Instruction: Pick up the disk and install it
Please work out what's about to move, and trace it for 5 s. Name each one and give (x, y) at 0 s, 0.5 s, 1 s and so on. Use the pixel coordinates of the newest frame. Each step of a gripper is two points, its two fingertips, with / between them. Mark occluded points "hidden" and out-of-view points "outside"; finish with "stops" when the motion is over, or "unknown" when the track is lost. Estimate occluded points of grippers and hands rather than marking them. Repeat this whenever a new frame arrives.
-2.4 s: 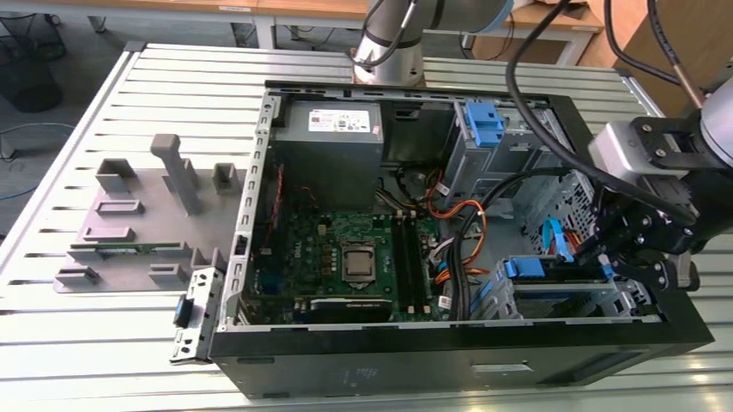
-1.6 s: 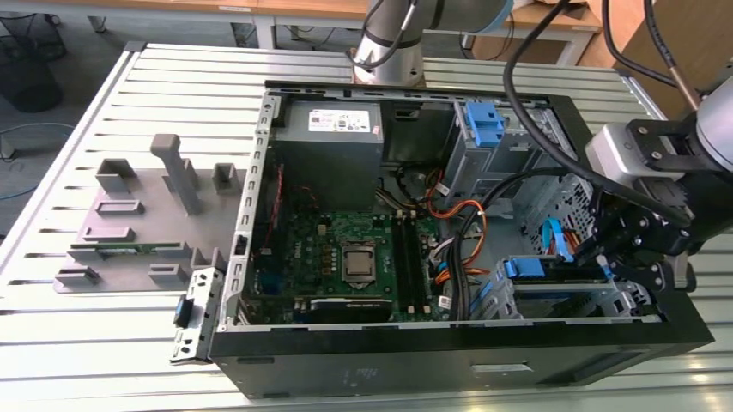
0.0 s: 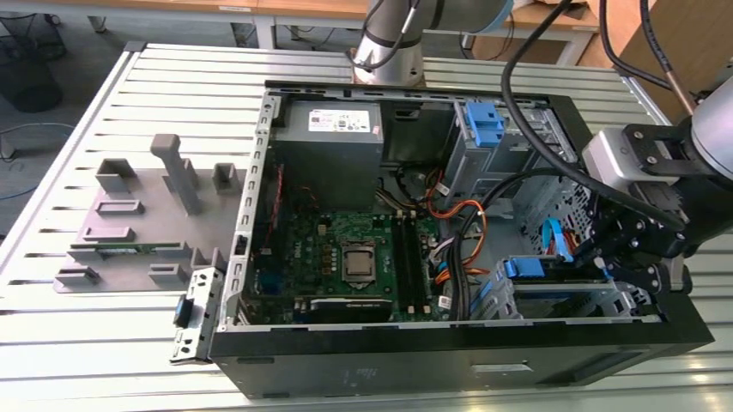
gripper: (585, 257)/(587, 263) (585, 257)/(587, 263) (584, 257)/(586, 263) (584, 257)/(586, 263) (583, 254)/(587, 267) (585, 252)/(590, 264) (593, 244)/(598, 257) (600, 238)/(605, 251) stops

